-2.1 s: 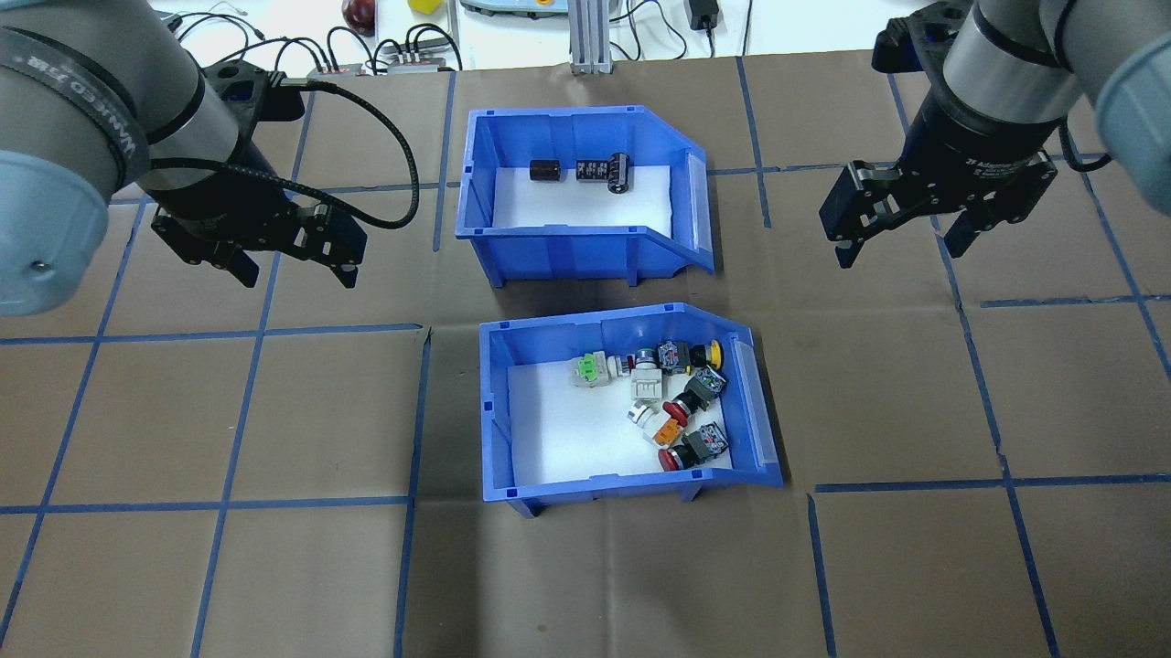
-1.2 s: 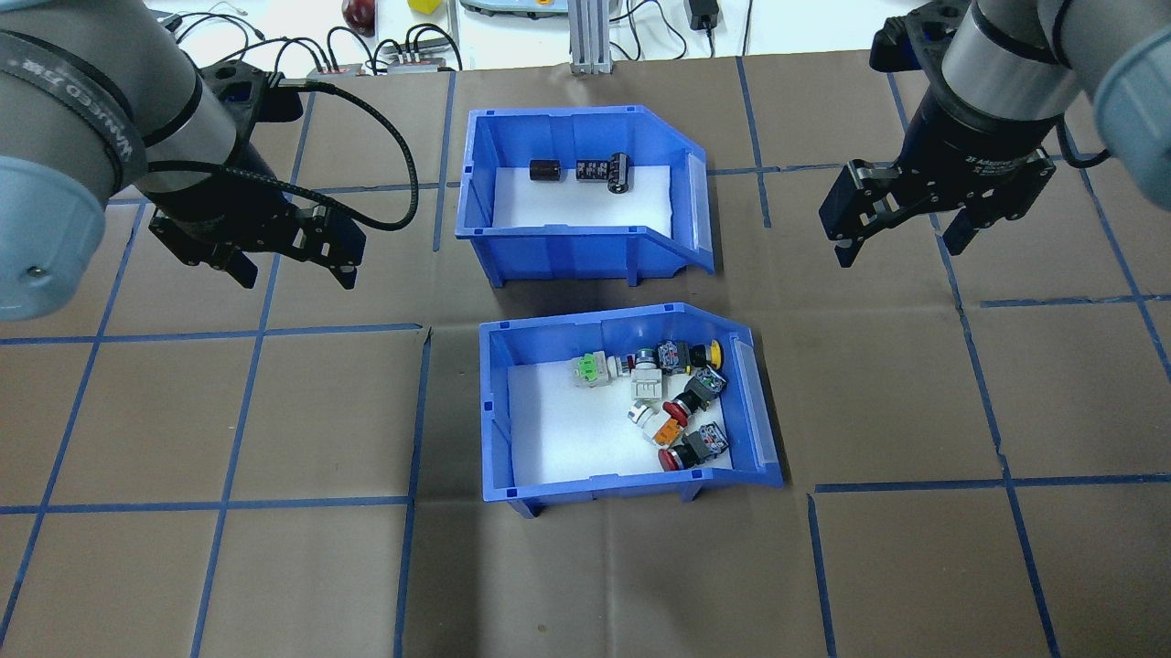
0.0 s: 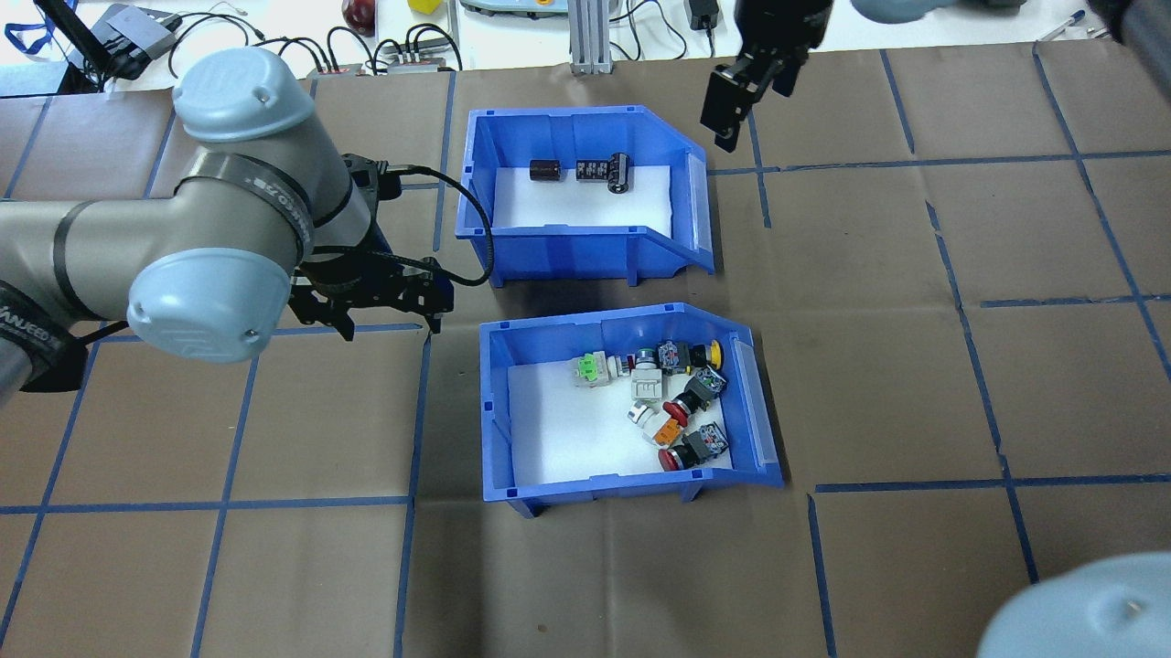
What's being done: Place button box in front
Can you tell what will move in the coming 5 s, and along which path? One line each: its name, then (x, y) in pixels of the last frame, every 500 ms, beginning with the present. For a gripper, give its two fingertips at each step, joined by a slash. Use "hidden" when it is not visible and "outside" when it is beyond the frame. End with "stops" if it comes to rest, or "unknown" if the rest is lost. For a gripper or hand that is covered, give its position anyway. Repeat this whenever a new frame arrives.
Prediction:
blue bin with push buttons: (628, 406) (628, 406) (628, 406) (628, 406) (628, 406) (628, 406) (623, 391) (590, 343) (559, 281) (577, 203) (604, 188)
blue bin with black capacitors: (585, 194) (585, 194) (585, 194) (585, 194) (585, 194) (585, 193) (598, 171) (667, 110) (795, 89) (896, 126) (945, 201)
left gripper: (348, 338)/(435, 331) (463, 420)/(545, 374) (535, 512)/(580, 427) (572, 557)/(582, 460) (584, 551)/(585, 462) (585, 533)/(585, 468) (574, 510)/(578, 464) (542, 460)/(547, 414) (508, 385)/(506, 343) (531, 296)/(526, 256) (564, 267)/(559, 228)
right gripper: (726, 148)/(783, 93) (610, 140)/(645, 78) (565, 165)/(583, 99) (535, 224)/(548, 147) (539, 259)/(545, 184) (543, 263)/(547, 202) (555, 227)/(558, 192) (630, 163)/(629, 130) (776, 142)/(770, 107) (903, 177)/(896, 140) (969, 270)/(962, 231)

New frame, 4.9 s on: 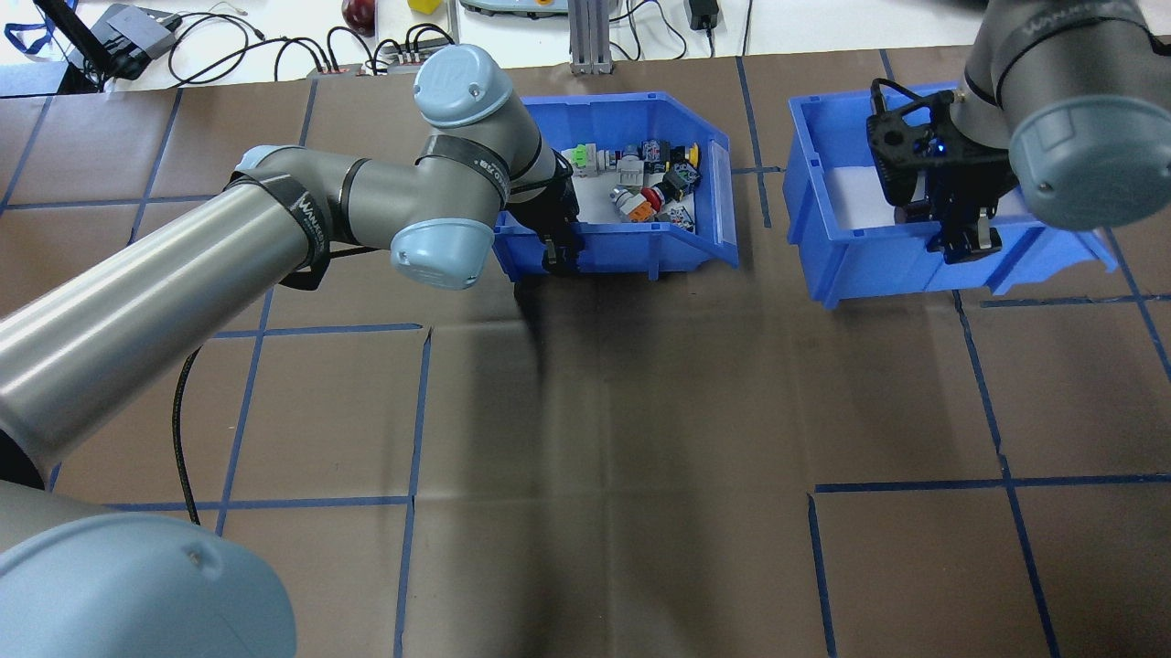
blue bin with black capacitors: (944, 192) (954, 268) (962, 300) (955, 325) (941, 342) (897, 354) (846, 375) (791, 398) (732, 419) (694, 423) (674, 434)
left gripper: (564, 267)/(558, 228) (569, 265)/(563, 227) (573, 271)/(566, 230) (574, 268)/(567, 221) (572, 263)/(567, 197) (554, 271)/(564, 194) (466, 282)/(519, 209) (369, 272)/(459, 227) (303, 259)/(407, 259) (277, 291)/(378, 299) (268, 315)/(367, 324)
right gripper: (966, 258)/(959, 219) (991, 358)/(984, 318) (999, 395)/(992, 355) (996, 425)/(990, 383) (979, 448)/(974, 406) (923, 463)/(919, 421) (856, 490)/(854, 448) (789, 521)/(788, 478) (721, 548)/(721, 504) (674, 548)/(674, 504) (658, 556)/(654, 507)

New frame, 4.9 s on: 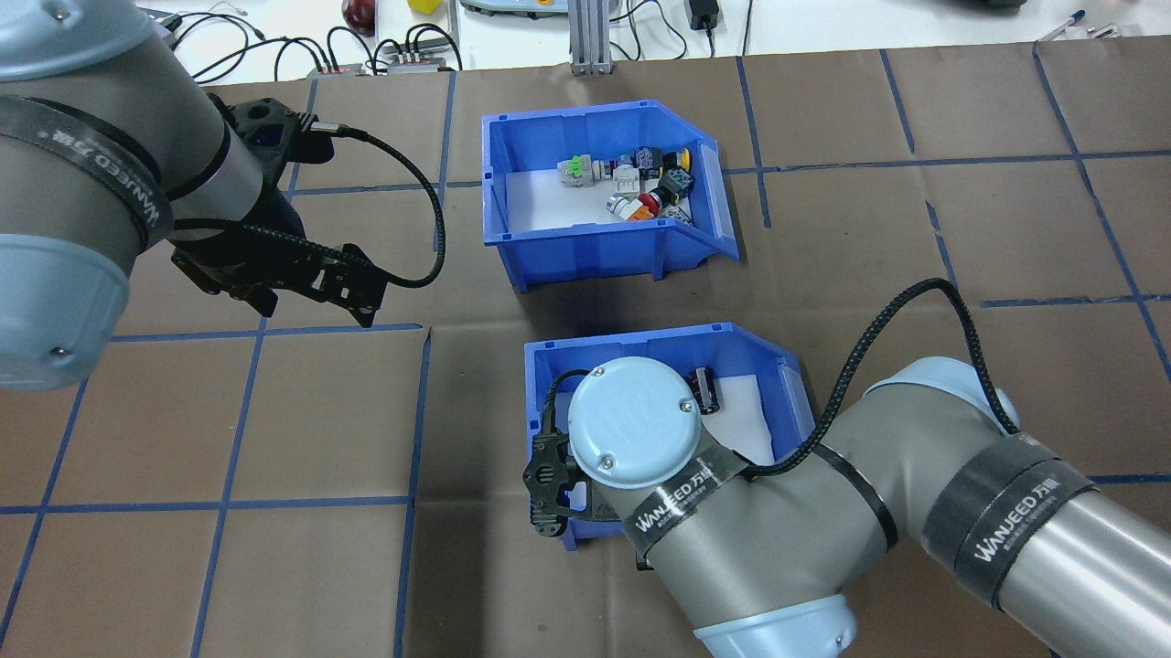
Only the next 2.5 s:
left gripper: (267, 314)/(366, 324) (274, 319)/(373, 329) (279, 333)/(376, 343) stops
right gripper: (657, 554)/(653, 510) (665, 574)/(658, 487) (701, 511)/(716, 423) (763, 405)/(816, 341) (814, 306)/(907, 278) (826, 261)/(935, 254)

